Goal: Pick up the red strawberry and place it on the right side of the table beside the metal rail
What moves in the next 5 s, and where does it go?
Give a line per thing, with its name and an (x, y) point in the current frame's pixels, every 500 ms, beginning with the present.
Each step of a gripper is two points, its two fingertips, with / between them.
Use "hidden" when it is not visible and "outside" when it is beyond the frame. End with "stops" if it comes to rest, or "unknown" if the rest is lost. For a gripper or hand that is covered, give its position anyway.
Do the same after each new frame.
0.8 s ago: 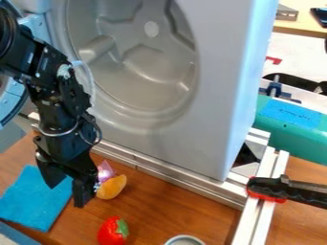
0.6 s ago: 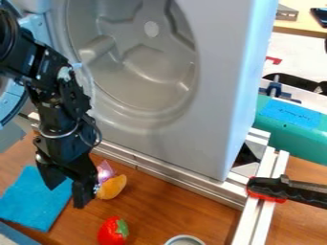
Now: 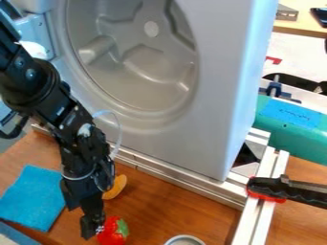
red strawberry: (113, 233) (113, 233) (113, 233) (117, 232) (124, 230) (130, 219) (139, 179) (182, 188) (198, 210) (210, 208) (217, 206)
black robot gripper: (71, 210)/(86, 239) (73, 217)/(85, 243) (79, 229)/(91, 243) (92, 232)/(105, 243) (110, 229)/(125, 243) (109, 224)/(123, 243) (117, 189)/(133, 207) (160, 196)/(178, 212) (178, 216)/(194, 233) (183, 221)/(197, 235) (186, 224)/(199, 237)

